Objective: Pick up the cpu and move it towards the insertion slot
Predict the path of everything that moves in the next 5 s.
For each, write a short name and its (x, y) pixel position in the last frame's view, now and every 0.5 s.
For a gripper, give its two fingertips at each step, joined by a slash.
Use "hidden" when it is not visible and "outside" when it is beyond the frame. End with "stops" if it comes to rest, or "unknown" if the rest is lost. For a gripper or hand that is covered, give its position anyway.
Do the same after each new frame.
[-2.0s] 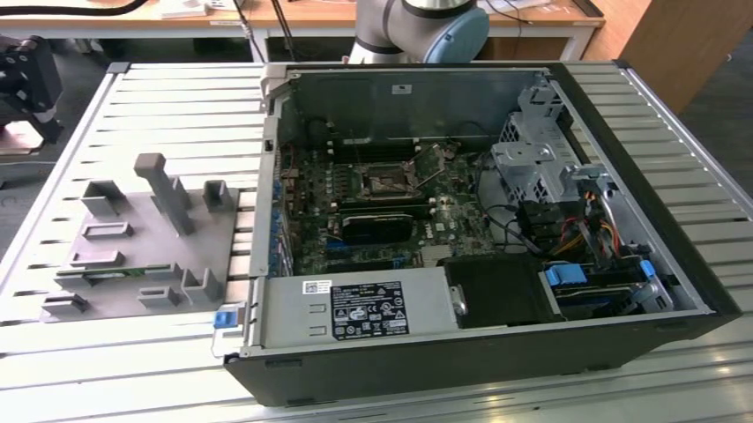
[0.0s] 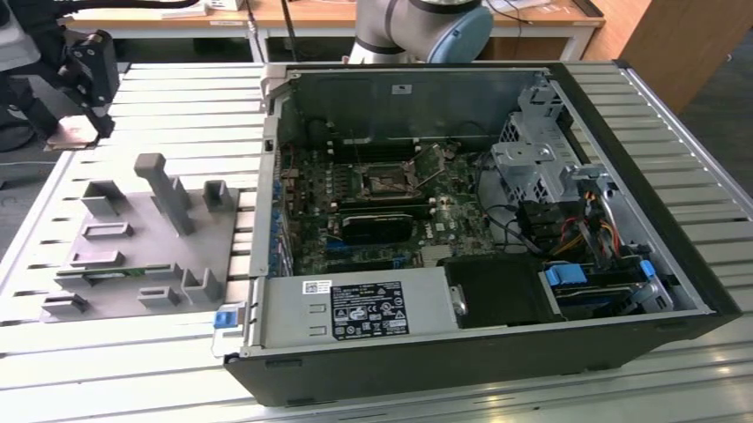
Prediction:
square silver CPU: (74, 133) (91, 132) (107, 132) (127, 131) (148, 131) (169, 130) (190, 130) (211, 129) (227, 128) (244, 125) (260, 122)
black robot gripper: (49, 134)/(105, 132) (66, 133)/(121, 131) (83, 133)/(138, 131) (102, 133)/(157, 130) (123, 132)/(178, 130) (144, 132)/(198, 130) (166, 132)/(219, 129) (185, 132)/(238, 129) (202, 131)/(254, 128) (219, 129)/(270, 126) (234, 126)/(286, 123)

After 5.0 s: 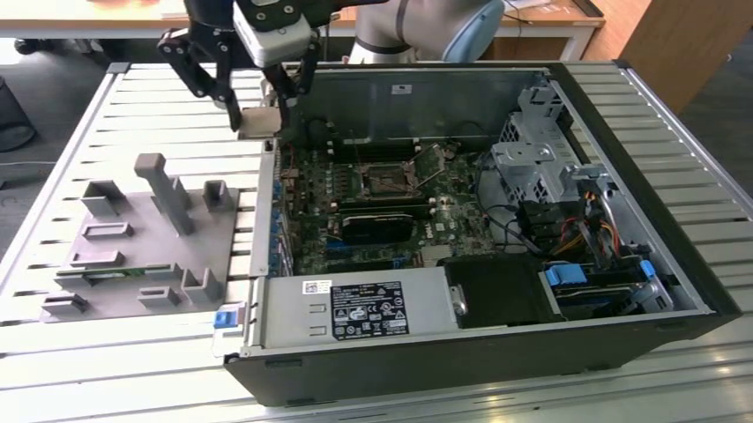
square silver CPU: (260, 122) (274, 119) (288, 116) (302, 113) (315, 110) (324, 107) (332, 103) (340, 99) (348, 96) (355, 92) (363, 89)
black robot gripper: (234, 126)/(286, 123) (249, 123)/(299, 120) (263, 120)/(313, 117) (278, 116)/(326, 114) (291, 113)/(338, 111) (300, 110)/(348, 108) (309, 106)/(356, 104) (317, 102)/(363, 100) (325, 98)/(370, 97) (333, 95)/(378, 93) (341, 92)/(386, 90)

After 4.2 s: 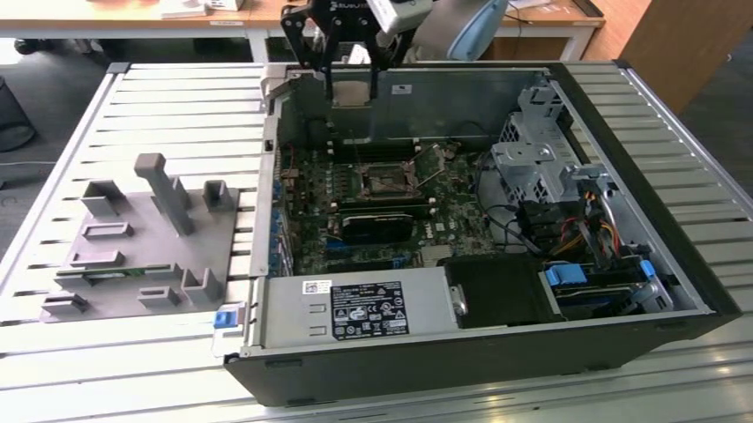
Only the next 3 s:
square silver CPU: (351, 94) (358, 91) (366, 87) (374, 84) (382, 82) (389, 81) (394, 80)
black robot gripper: (328, 96)/(373, 95) (336, 93)/(381, 92) (345, 90)/(389, 89) (353, 88)/(396, 86) (360, 85)/(404, 84) (367, 84)/(411, 83) (373, 83)/(416, 82)

